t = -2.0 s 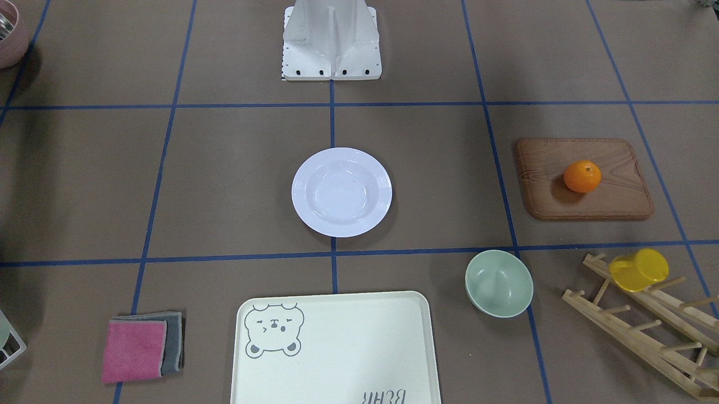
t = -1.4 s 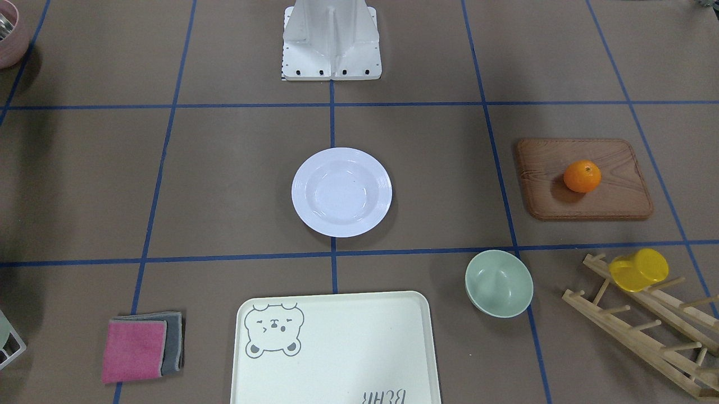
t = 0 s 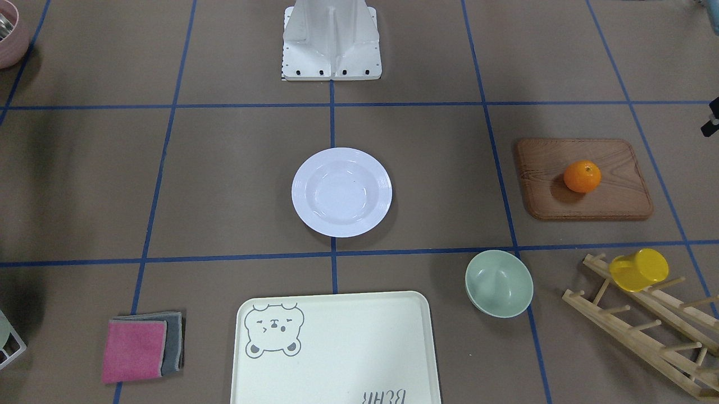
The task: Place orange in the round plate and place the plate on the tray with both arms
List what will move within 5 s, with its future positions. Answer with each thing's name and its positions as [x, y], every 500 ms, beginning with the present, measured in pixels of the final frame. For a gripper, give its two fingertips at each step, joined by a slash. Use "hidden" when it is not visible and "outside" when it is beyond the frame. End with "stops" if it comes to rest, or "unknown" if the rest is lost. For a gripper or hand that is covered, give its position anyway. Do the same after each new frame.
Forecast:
orange: [582, 176] [582, 176] [582, 176] [582, 176] [582, 176] [582, 176] [550, 175] [498, 173] [446, 171] [402, 179] [357, 187]
robot's left gripper: outside/[702, 135] [672, 162]/[630, 159] [643, 168]/[603, 166] [627, 172]/[587, 170] [608, 178]/[571, 176] [600, 181]/[564, 178] [591, 180]/[560, 176] [568, 173]/[536, 170] [459, 171]/[425, 174] [364, 189]/[330, 196] [351, 192]/[319, 197]

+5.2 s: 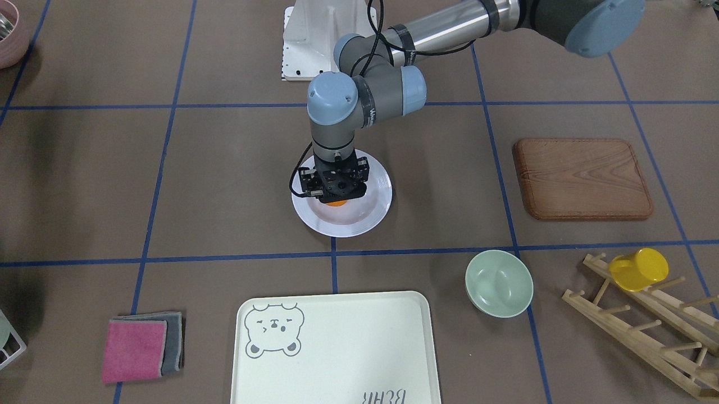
orange: [336, 191] [338, 191] [339, 191] [339, 191] [339, 191] [339, 191] [339, 191] [340, 193] [341, 197] [343, 201] [346, 227]
white round plate: [342, 192] [342, 192] [342, 192] [342, 192] [342, 192] [342, 192] [342, 192] [342, 194] [343, 197] [344, 201] [340, 218]
robot's left gripper: [351, 189]/[319, 194] [373, 180]/[334, 183] [483, 166]/[438, 164] [681, 173]/[627, 167] outside outside stops
robot's right gripper: outside outside [7, 161]/outside [130, 158]/[94, 163] [234, 138]/[206, 141] [296, 138]/[274, 139] [311, 151]/[293, 151] [314, 168]/[298, 166] [312, 177]/[302, 175] [308, 183]/[303, 182] [308, 184]/[307, 184]

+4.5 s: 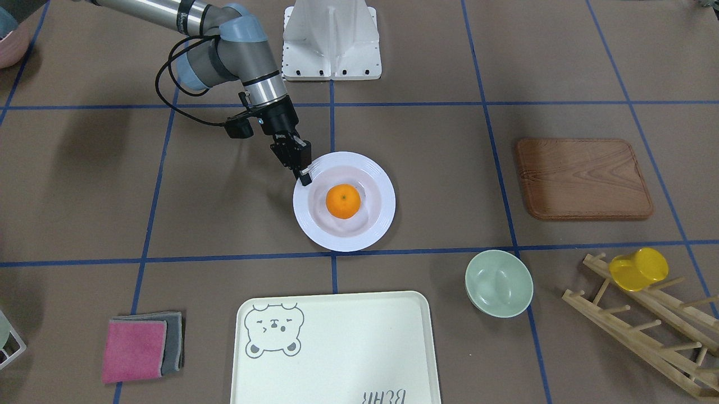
orange: [343, 201] [346, 229] [349, 264] [350, 312] [351, 360] [348, 368] [348, 365] stops
white round plate: [344, 201] [340, 219] [338, 246] [340, 292] [343, 339] [344, 347] stops
robot's right gripper: [307, 183]/[303, 182] [308, 185]/[307, 185] [294, 226]/[294, 226] [294, 304]/[293, 304] [300, 325]/[300, 324] [313, 297]/[300, 288] [283, 273]/[245, 261] [118, 262]/[58, 263] outside outside outside

